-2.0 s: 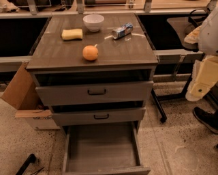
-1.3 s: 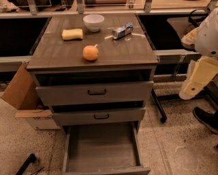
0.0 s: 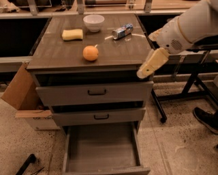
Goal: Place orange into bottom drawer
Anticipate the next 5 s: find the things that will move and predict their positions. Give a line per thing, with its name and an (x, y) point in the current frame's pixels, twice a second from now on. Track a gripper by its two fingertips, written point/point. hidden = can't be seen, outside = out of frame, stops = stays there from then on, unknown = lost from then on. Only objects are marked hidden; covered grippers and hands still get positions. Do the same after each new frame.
orange: (90, 53) (90, 53) (90, 53) (90, 53) (90, 53) (90, 53) (90, 53) (90, 53) (89, 52) (88, 50) (87, 49)
robot gripper: (140, 76)/(149, 37) (122, 68)/(131, 32) (111, 68)/(122, 33) (103, 68)/(116, 35) (97, 69)/(110, 38) (91, 69)/(105, 40) (88, 67)/(99, 42) (85, 65)/(95, 43) (83, 62)/(92, 43) (82, 58)/(91, 43) (81, 55)/(90, 42)

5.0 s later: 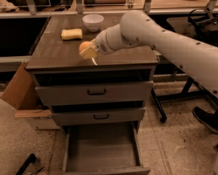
orange: (87, 49) (85, 50) (85, 57) (86, 71) (85, 88) (84, 99) (84, 105) (83, 117) (81, 128) (79, 138) (79, 142)
robot gripper: (81, 55)/(90, 42) (80, 56)/(88, 43) (80, 63)/(88, 50) (80, 78)/(88, 64) (79, 95)/(87, 80) (78, 106)/(86, 91) (78, 111)/(85, 96) (77, 123)/(85, 109) (76, 135)/(83, 120) (74, 145)/(81, 130) (74, 148)/(81, 134)

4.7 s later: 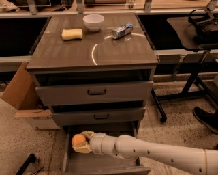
orange: (79, 141) (79, 142) (83, 145) (87, 147) (90, 149) (91, 150) (91, 151) (91, 151) (91, 150) (90, 158) (89, 165)
robot gripper: (74, 147)/(81, 133) (74, 149)/(81, 135) (78, 150)/(84, 137) (83, 152)/(88, 140) (86, 154)/(91, 143) (87, 155)/(92, 144) (87, 155)/(92, 145) (87, 155)/(93, 145) (87, 154)/(93, 145) (91, 159)/(99, 142) (95, 164)/(105, 138)

